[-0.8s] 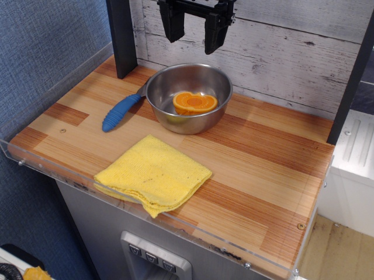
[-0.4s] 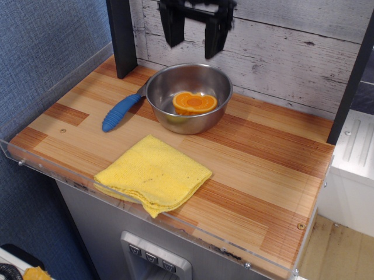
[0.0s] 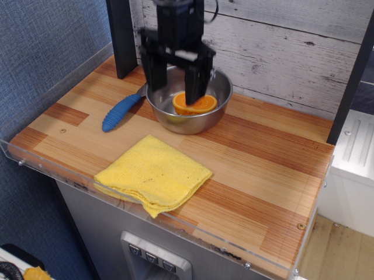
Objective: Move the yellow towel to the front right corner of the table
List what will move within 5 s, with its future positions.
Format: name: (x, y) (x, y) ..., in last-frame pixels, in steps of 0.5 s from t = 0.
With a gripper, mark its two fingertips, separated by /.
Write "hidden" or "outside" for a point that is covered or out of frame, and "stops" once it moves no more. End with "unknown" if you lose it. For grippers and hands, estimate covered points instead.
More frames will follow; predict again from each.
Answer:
yellow towel: (153, 176) (153, 176) (153, 176) (153, 176) (155, 176) (163, 177) (172, 178) (201, 193) (230, 208) (242, 213) (242, 213)
black robot gripper: (157, 89)/(193, 104) (143, 115)/(180, 133) (130, 144)/(167, 163) (127, 162)/(159, 181) (130, 170)/(160, 191) (138, 173)/(169, 196) (147, 174)/(179, 197) (173, 191)/(210, 214) (199, 208)/(242, 231) (219, 174)/(268, 198) (222, 151)/(270, 176)

